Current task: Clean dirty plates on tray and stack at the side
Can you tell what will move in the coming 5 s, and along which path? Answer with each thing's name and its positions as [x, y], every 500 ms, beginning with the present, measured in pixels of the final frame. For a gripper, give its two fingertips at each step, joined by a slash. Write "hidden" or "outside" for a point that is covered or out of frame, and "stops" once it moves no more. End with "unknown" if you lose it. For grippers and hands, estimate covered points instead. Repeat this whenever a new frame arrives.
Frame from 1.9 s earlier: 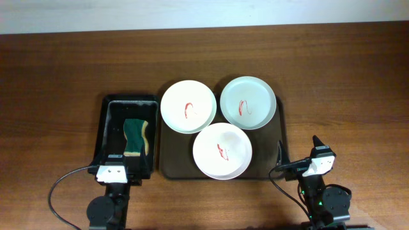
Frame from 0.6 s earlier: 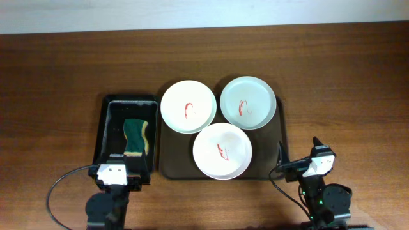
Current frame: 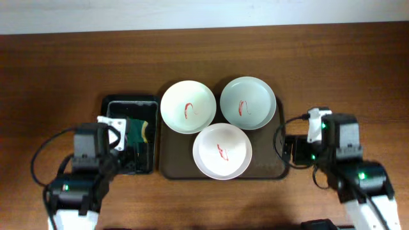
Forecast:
green and yellow sponge: [136, 137] [137, 138] [137, 144] [133, 120] [127, 108] [130, 117] [148, 136] [186, 128] [207, 145] [179, 133] [156, 123]
pale pink plate: [222, 151] [222, 151] [222, 151] [222, 151] [219, 151] [218, 151] [218, 151] [218, 151] [217, 151] [214, 153] [231, 130]
robot's left gripper: [114, 147]/[148, 148] [120, 140]/[143, 134] [135, 141]/[135, 141] [127, 117]/[127, 117] [118, 106]/[118, 106] [121, 118]/[121, 118] [152, 143]/[152, 143] [202, 129]/[202, 129] [213, 149]/[213, 149] [186, 132]/[186, 132] [149, 122]/[149, 122]
robot's right gripper: [281, 140]/[314, 138] [268, 139]/[299, 137] [264, 147]/[291, 145] [244, 151]/[251, 150] [245, 149]/[245, 148] [245, 148]/[245, 148] [245, 149]/[245, 149] [245, 149]/[245, 149] [245, 150]/[245, 150] [241, 155]/[242, 154] [266, 123]/[266, 123]

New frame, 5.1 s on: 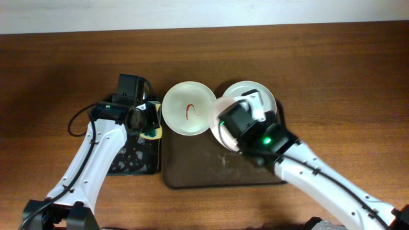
green and yellow sponge: [152, 122] [152, 122] [152, 122] [152, 122] [152, 122] [152, 122] [160, 124] [172, 129] [189, 140] [190, 144] [186, 142]
pale pink plate: [235, 124] [278, 116] [321, 119] stops
cream plate: [190, 108] [190, 108] [190, 108] [190, 108] [190, 108] [190, 108] [192, 127] [195, 145] stops
robot's left gripper: [149, 123]/[149, 123] [149, 123]/[149, 123] [149, 123]/[149, 123] [149, 123]/[149, 123] [149, 123]/[149, 123] [149, 123]/[149, 123] [149, 123]/[149, 123] [176, 134]/[176, 134] [191, 138]/[191, 138] [189, 141]/[189, 141] [186, 146]/[186, 146]
robot's right gripper: [262, 119]/[262, 119] [338, 122]/[338, 122] [273, 109]/[284, 113] [205, 125]/[218, 128] [210, 120]/[217, 118] [208, 94]/[213, 91] [214, 116]/[214, 116] [219, 136]/[225, 135] [224, 142]/[224, 142] stops

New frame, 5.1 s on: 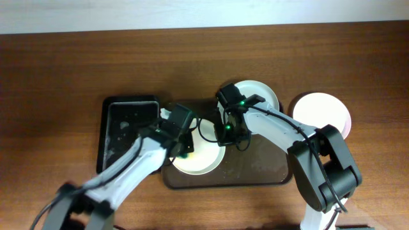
green and yellow sponge: [185, 142] [203, 142] [201, 143] [194, 144] [187, 144] [171, 144] [156, 144] [144, 144] stops
cream plate: [197, 146] [198, 148] [197, 149] [195, 151] [192, 152] [203, 132] [214, 113] [243, 97] [321, 103] [321, 118] [321, 118]
pale blue plate: [251, 107] [251, 107] [251, 107] [251, 107] [251, 107] [251, 107] [251, 107] [251, 107] [251, 107] [250, 108] [246, 117]
robot's left gripper: [181, 143]/[181, 143] [205, 143]/[205, 143] [179, 142]/[179, 142] [179, 133]/[179, 133] [185, 146]/[185, 146] [143, 139]/[143, 139] [133, 150]/[154, 147] [131, 137]/[157, 134] [149, 137]/[149, 137] [135, 147]/[160, 143] [135, 147]/[160, 143]
robot's right gripper: [223, 143]/[223, 143] [224, 143]/[224, 143] [221, 143]/[225, 142] [221, 140]/[221, 140] [218, 145]/[218, 145] [221, 148]/[221, 148] [237, 112]/[237, 112] [269, 96]/[270, 96] [357, 122]/[357, 122] [305, 106]/[318, 112] [273, 114]/[274, 114]

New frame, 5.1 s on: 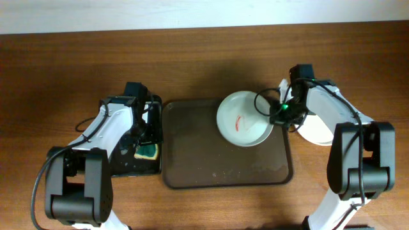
green and yellow sponge: [147, 143] [147, 143] [148, 144] [121, 102] [156, 107] [190, 112] [207, 127] [205, 138] [153, 122] [139, 137] [141, 138]
pale blue plate: [245, 119] [222, 127] [223, 128] [223, 128] [218, 132] [213, 136] [212, 138] stops
robot's left gripper: [135, 147]/[160, 143] [135, 147]/[160, 142] [149, 146]/[149, 146] [116, 108]/[116, 108] [139, 127]/[139, 127] [188, 116]/[188, 116] [196, 139]/[196, 139] [204, 142]/[204, 142] [144, 120]/[144, 120] [134, 150]/[143, 148] [124, 143]/[153, 137]
robot's right gripper: [271, 124]/[271, 124] [249, 127]/[249, 127] [248, 133]/[250, 133] [247, 132]/[250, 132] [239, 135]/[239, 135] [239, 136]/[239, 136] [237, 138]/[237, 138] stops

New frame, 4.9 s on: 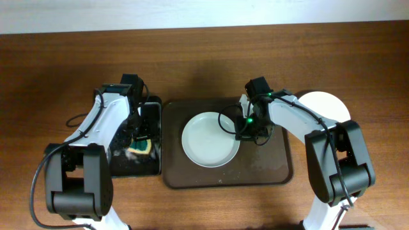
pale blue plate: [211, 139] [211, 139] [211, 139] [212, 142] [240, 124] [268, 105] [301, 108] [322, 118] stops
robot's left gripper: [123, 146]/[153, 141] [139, 153]/[150, 150] [145, 150]/[145, 150] [126, 149]/[155, 145] [126, 148]/[156, 144] [126, 147]/[156, 143] [127, 147]/[156, 143] [125, 148]/[156, 143] [107, 158]/[143, 155] stops
robot's right gripper: [237, 139]/[237, 139] [237, 139]/[237, 139] [237, 139]/[237, 139] [239, 143]/[239, 143] [271, 110]/[271, 110] [270, 98]/[270, 98] [350, 124]/[356, 130] [260, 141]/[288, 143] [288, 161]/[325, 157] [309, 147]/[345, 151] [290, 139]/[322, 138]

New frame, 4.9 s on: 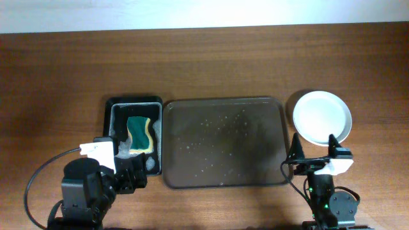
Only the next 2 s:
robot's left gripper: [107, 159]/[143, 155] [107, 159]/[143, 155] [109, 142]/[144, 142] [115, 144]/[149, 148] [115, 144]/[149, 148]

